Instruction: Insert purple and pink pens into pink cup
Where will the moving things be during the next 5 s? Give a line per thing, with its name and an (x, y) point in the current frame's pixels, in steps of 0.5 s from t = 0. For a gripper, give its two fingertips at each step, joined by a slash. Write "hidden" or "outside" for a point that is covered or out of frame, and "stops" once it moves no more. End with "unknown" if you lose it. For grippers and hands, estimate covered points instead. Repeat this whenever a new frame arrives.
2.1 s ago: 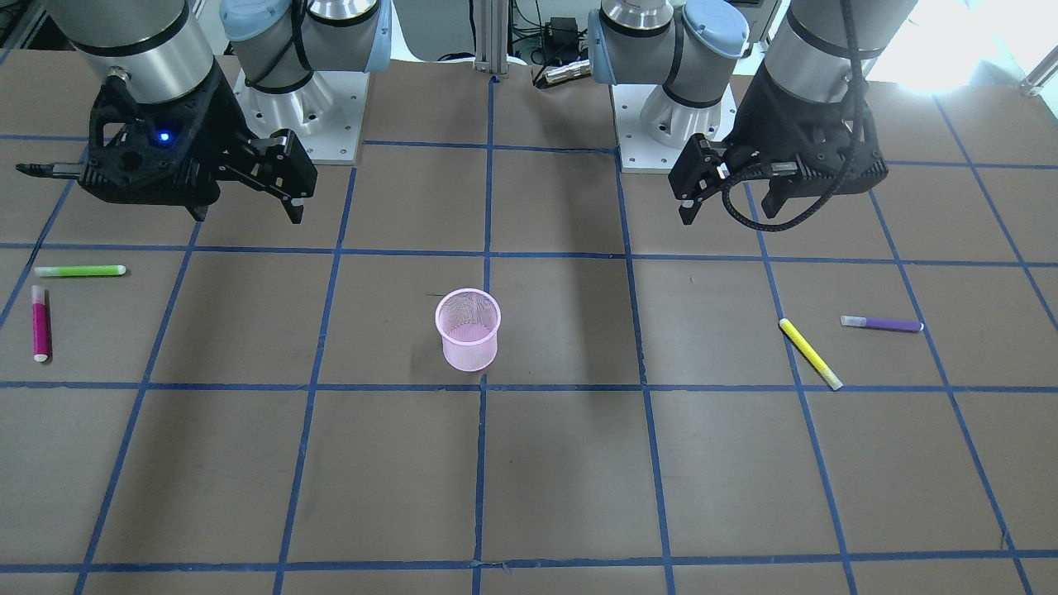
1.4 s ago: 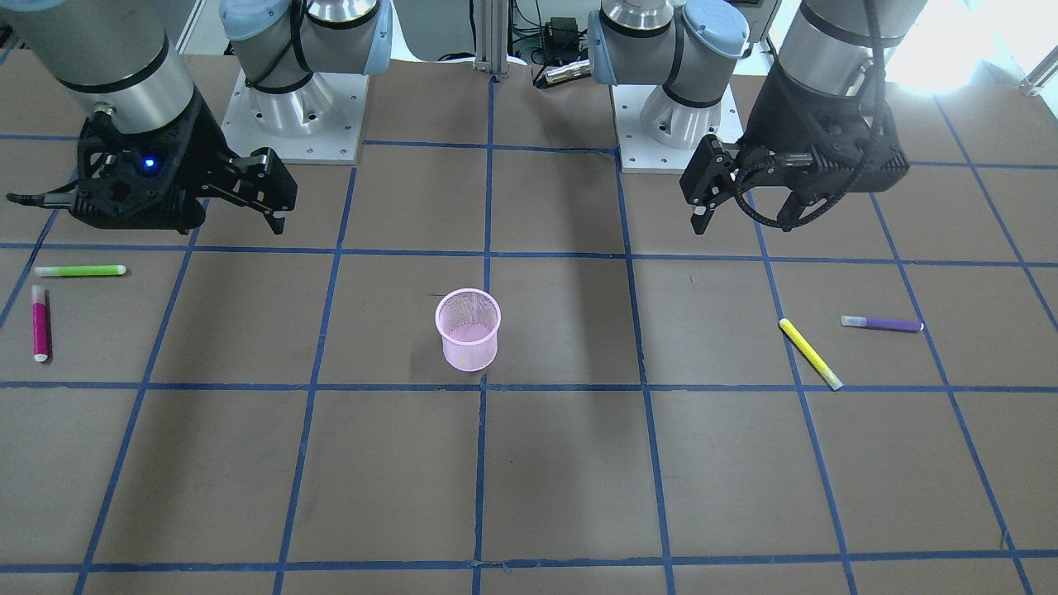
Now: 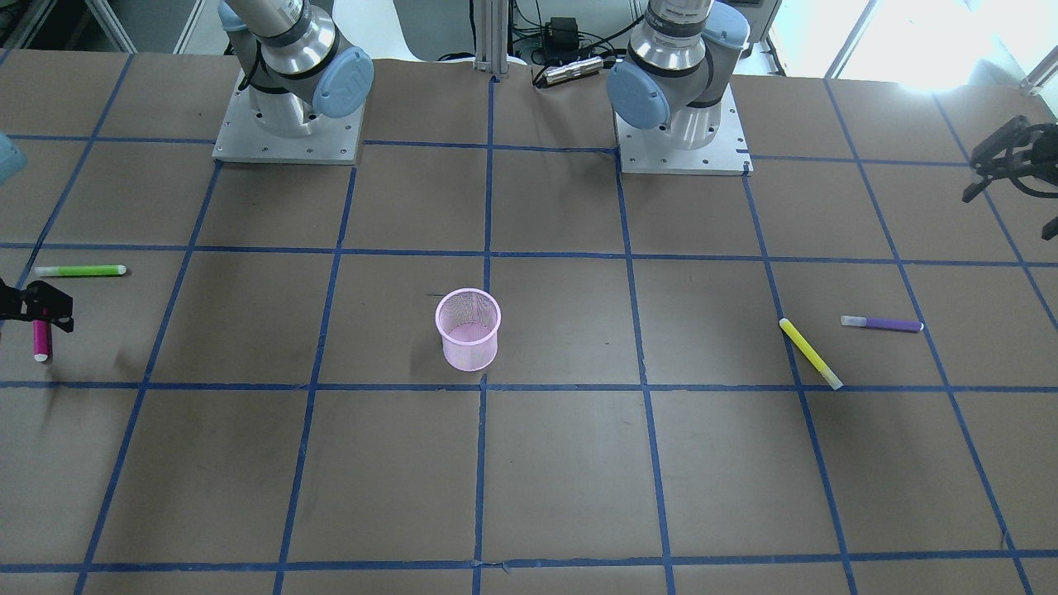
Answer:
pink pen: (40, 324) (40, 324) (32, 324) (10, 325) (64, 336) (159, 351) (276, 348) (424, 317) (466, 321) (468, 328) (468, 329)
purple pen: (881, 324) (881, 324) (881, 324) (881, 324) (881, 324) (881, 324) (881, 323) (880, 320) (886, 316) (873, 302) (846, 284)
robot's left gripper: (1038, 234)/(966, 201) (1051, 259)/(994, 212) (1017, 302)/(972, 252) (987, 333)/(951, 283) (948, 342)/(926, 293) (926, 342)/(913, 295) (915, 337)/(907, 304) (907, 324)/(906, 319) (915, 322)/(914, 317) (935, 309)/(933, 304) (925, 287)/(922, 280)
robot's right gripper: (63, 327)/outside (65, 338)/(1, 355) (47, 340)/(12, 349) (19, 347)/(6, 350) (2, 384)/outside (119, 395)/(105, 403) (313, 354)/(301, 365) (458, 319)/(447, 329) (482, 330)/(471, 339) (486, 329)/(476, 336) (488, 327)/(442, 356)

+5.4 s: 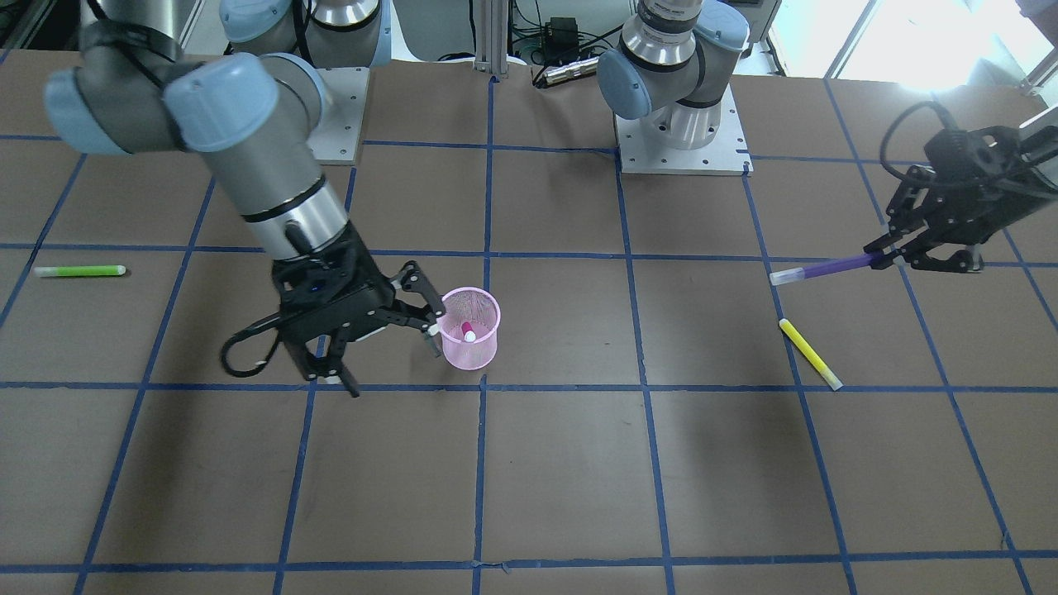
purple pen: (823, 268) (722, 269) (623, 272) (573, 281) (523, 290) (488, 300) (493, 308) (489, 312) (482, 316) stops
robot's left gripper: (874, 263)/(871, 257) (781, 244)/(778, 237) (670, 254)/(667, 248) (580, 276)/(578, 270) (545, 286)/(544, 280) (521, 282)/(520, 276) (514, 285)/(513, 278) (516, 297)/(512, 248) (584, 276)/(562, 223) (718, 235)/(655, 192) (762, 216)/(677, 196)
robot's right gripper: (437, 352)/(363, 388) (282, 316)/(189, 341) (269, 224)/(177, 231) (283, 227)/(194, 233) stops

